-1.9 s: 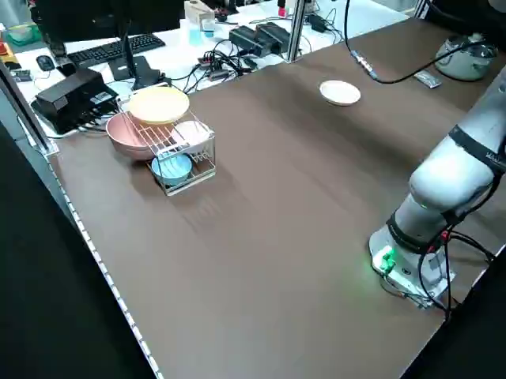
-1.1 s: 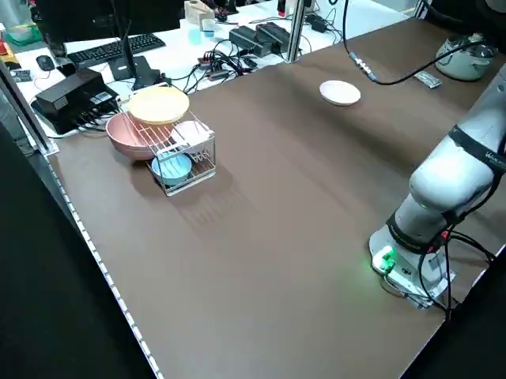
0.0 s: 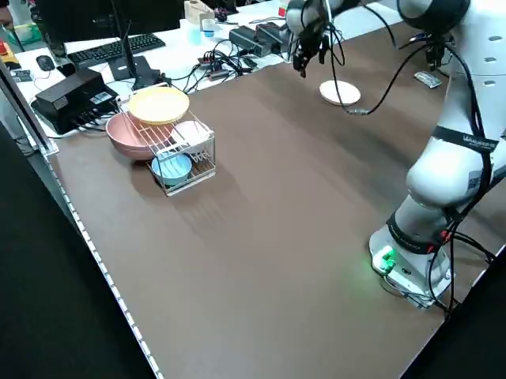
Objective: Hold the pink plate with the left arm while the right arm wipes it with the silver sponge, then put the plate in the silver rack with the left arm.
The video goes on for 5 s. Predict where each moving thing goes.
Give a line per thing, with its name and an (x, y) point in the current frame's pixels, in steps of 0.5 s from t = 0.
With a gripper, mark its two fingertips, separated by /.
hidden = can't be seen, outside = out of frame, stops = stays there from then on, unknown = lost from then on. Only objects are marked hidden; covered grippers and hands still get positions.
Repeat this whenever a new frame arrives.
silver sponge: (428, 79) hidden hidden hidden hidden hidden hidden (348, 84) (346, 86) (343, 89) (340, 89)
left gripper: (304, 77)/(323, 63) (310, 84)/(326, 70) (317, 91)/(330, 77) (324, 98)/(333, 84) (325, 96)/(330, 89) stops
right gripper: (430, 73)/(437, 67) (428, 75)/(435, 70) (425, 77)/(433, 73) (423, 79)/(431, 76) (420, 75)/(426, 73) (400, 77)/(405, 74) (373, 80)/(377, 78) (347, 83)/(352, 81) (344, 85)/(348, 83) (340, 87)/(345, 85) (338, 88)/(343, 85)

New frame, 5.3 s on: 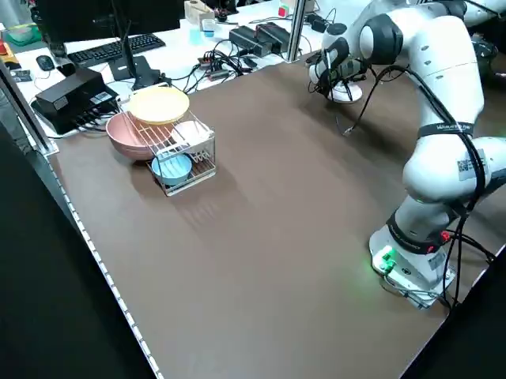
pale pink plate: (342, 91) (342, 91) (342, 91) (342, 91) (342, 91) (342, 91) (342, 91) (342, 91) (341, 91) (338, 85) (322, 77)
silver sponge: (340, 88) (347, 93) (348, 93) (346, 92) (346, 92) (348, 92) (349, 92) (357, 84) (367, 73) (397, 66) (408, 68)
left gripper: (329, 95)/(331, 91) (329, 95)/(331, 91) (329, 95)/(331, 91) (329, 95)/(331, 91) (329, 95)/(331, 91) (329, 95)/(331, 91) (329, 95)/(331, 91) (328, 95)/(331, 91) (327, 95)/(330, 91) (324, 90)/(327, 86) (306, 82)/(309, 78)
right gripper: (338, 87)/(342, 84) (344, 91)/(349, 89) (346, 92)/(350, 89) (344, 90)/(349, 88) (345, 90)/(350, 88) (346, 90)/(351, 88) (348, 90)/(352, 88) (355, 82)/(360, 80) (365, 71)/(370, 69) (395, 64)/(400, 62) (405, 66)/(412, 63)

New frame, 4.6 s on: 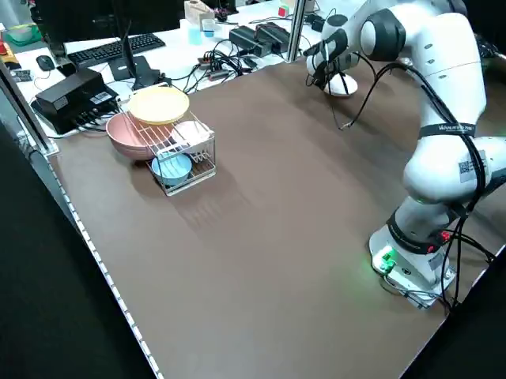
pale pink plate: (338, 84) (318, 75) (299, 67) (273, 62) (235, 67) (200, 74) (183, 86) (168, 98) (163, 105) stops
silver sponge: (403, 65) (409, 69) (416, 72) (420, 75) hidden hidden hidden hidden hidden hidden hidden
left gripper: (323, 88)/(326, 84) (302, 80)/(305, 76) (281, 72)/(284, 67) (253, 68)/(256, 64) (213, 74)/(216, 69) (178, 82)/(180, 77) (161, 95)/(163, 90) (146, 107)/(148, 102) (141, 114)/(143, 110) (138, 117)/(142, 107) (137, 118)/(141, 103)
right gripper: (402, 63)/(406, 61) (406, 66)/(413, 63) (411, 70)/(420, 66) (414, 72)/(425, 67) outside outside outside outside outside outside outside

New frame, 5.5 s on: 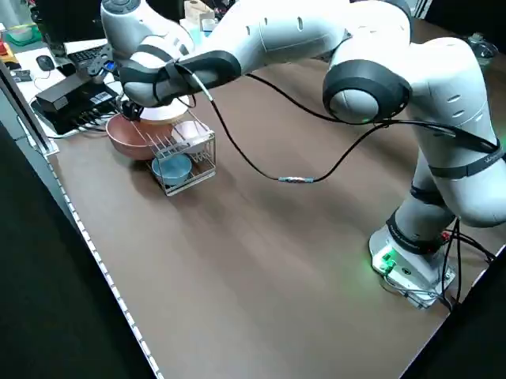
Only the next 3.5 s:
left gripper: (135, 119)/(140, 99) (167, 84)/(180, 68) (198, 49)/(220, 37) (224, 21)/(251, 13) outside outside outside outside

